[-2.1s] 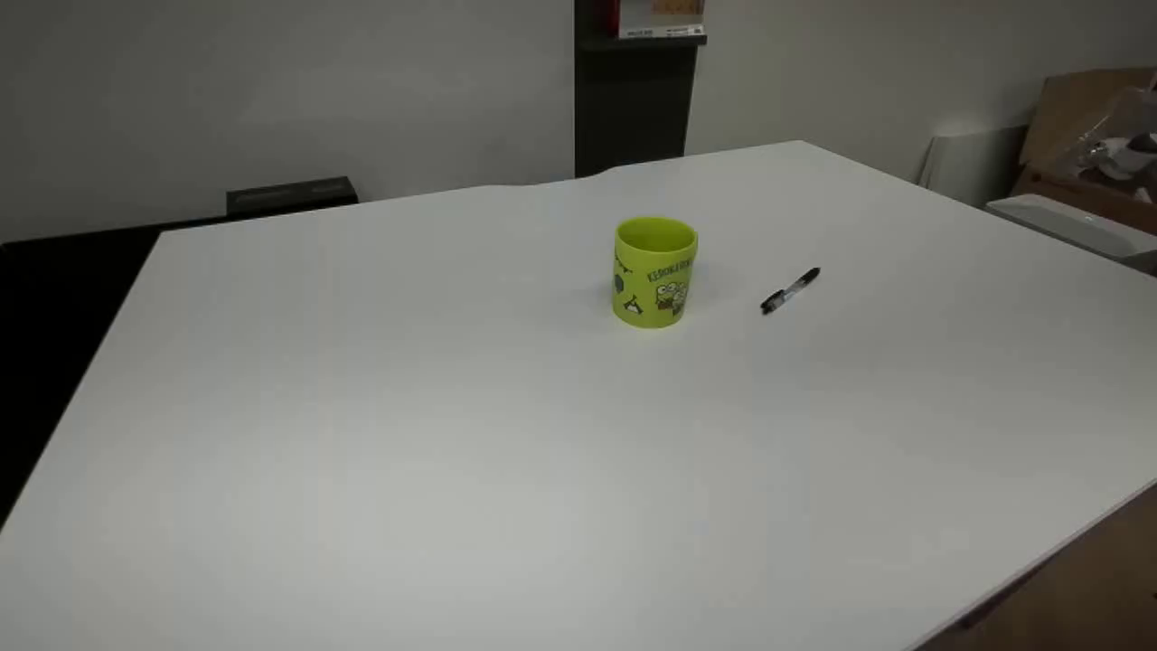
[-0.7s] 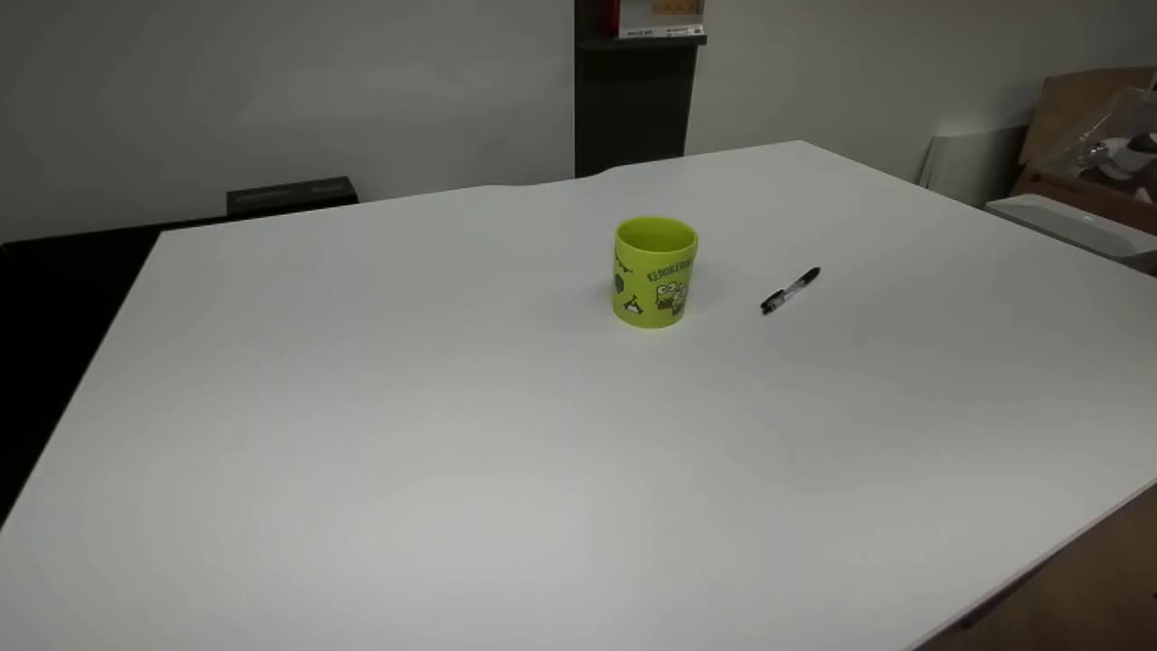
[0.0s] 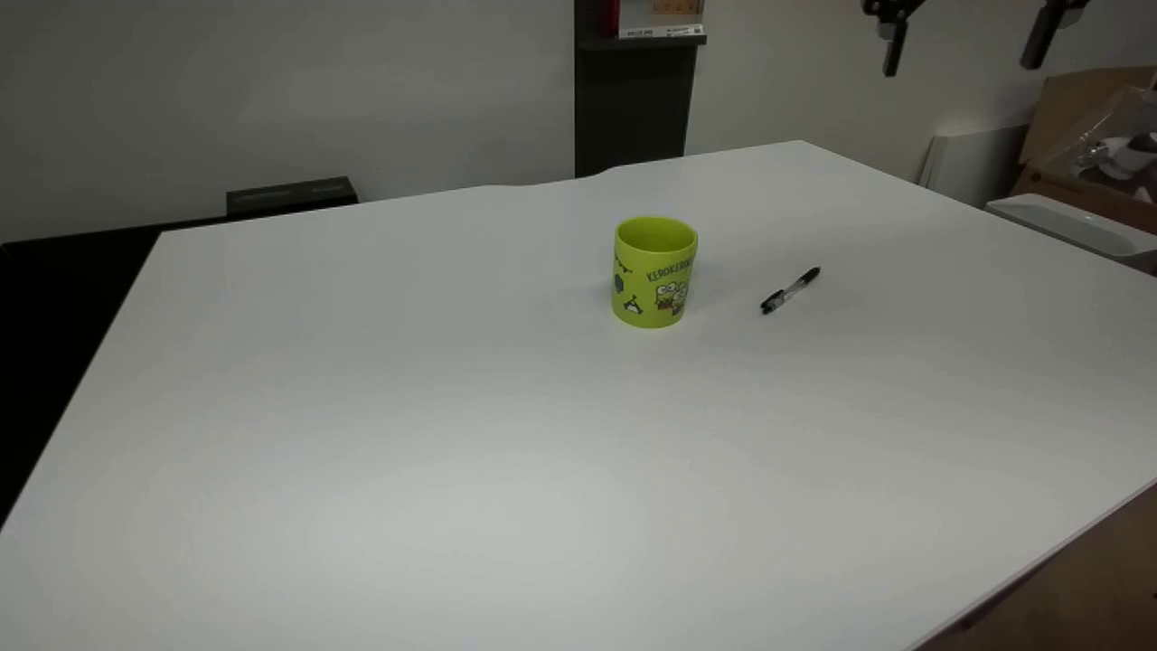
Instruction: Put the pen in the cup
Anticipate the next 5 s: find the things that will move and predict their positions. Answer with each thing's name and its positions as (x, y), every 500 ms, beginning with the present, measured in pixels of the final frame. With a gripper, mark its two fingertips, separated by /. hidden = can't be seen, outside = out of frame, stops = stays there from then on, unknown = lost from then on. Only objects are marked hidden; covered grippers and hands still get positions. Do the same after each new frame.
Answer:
black two-finger gripper: (890, 74)/(1029, 67) (823, 88)/(949, 91) (822, 139)/(928, 156) (825, 194)/(911, 223) (821, 236)/(891, 276) (795, 246)/(865, 287) (773, 258)/(843, 299) (783, 280)/(838, 313) (798, 292)/(822, 308) (807, 290)/(821, 299) (804, 274)/(840, 297)

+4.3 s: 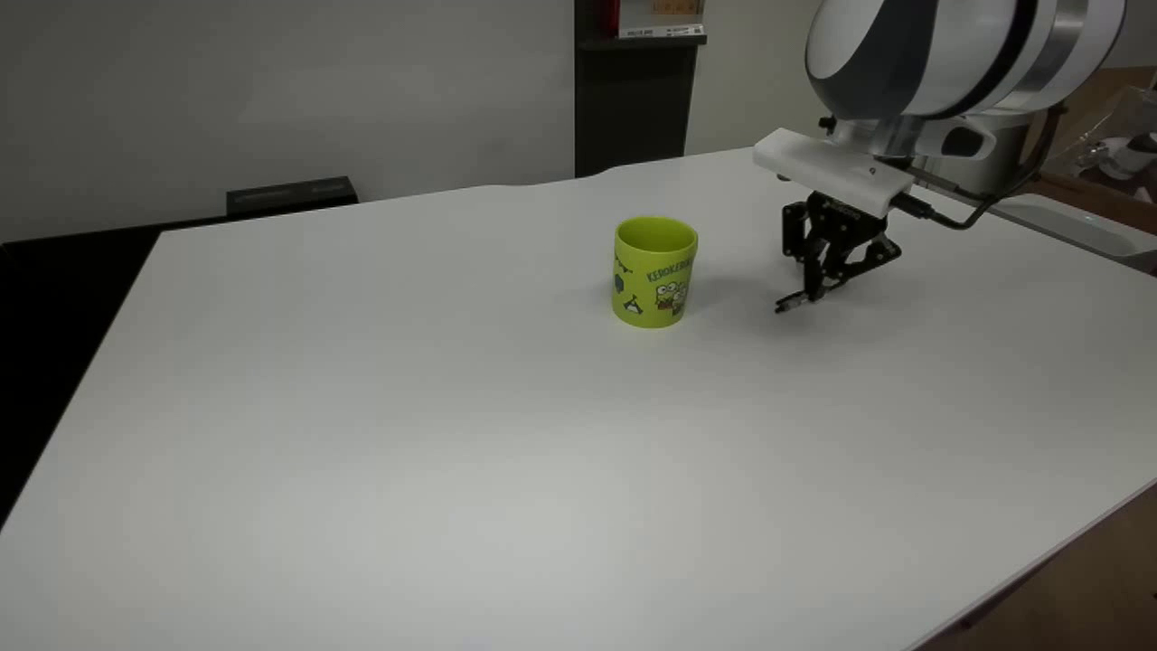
black and clear pen: (808, 295) (805, 291) (803, 287) (801, 284) (801, 284) (797, 265) (784, 208) (772, 152) (746, 123) (718, 137) (713, 147)
black two-finger gripper: (808, 295)/(815, 300) (805, 279)/(834, 297) (801, 264)/(852, 295) (801, 257)/(867, 297) (806, 269)/(854, 298) (805, 260)/(833, 277) (790, 205)/(814, 218) (775, 150)/(796, 158) (746, 131)/(765, 134) (713, 159)/(733, 159) (704, 176)/(725, 175)

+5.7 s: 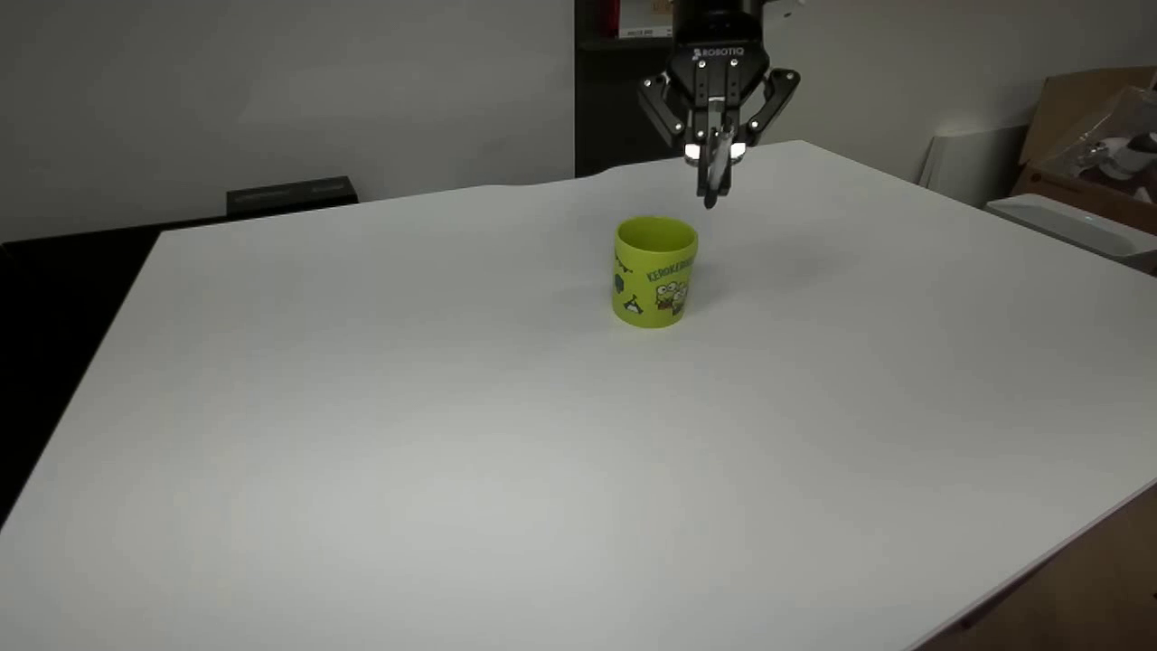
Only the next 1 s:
black and clear pen: (718, 166) (706, 182) (684, 187)
black two-finger gripper: (701, 195)/(723, 195) (691, 212)/(710, 212) (669, 216)/(688, 216)

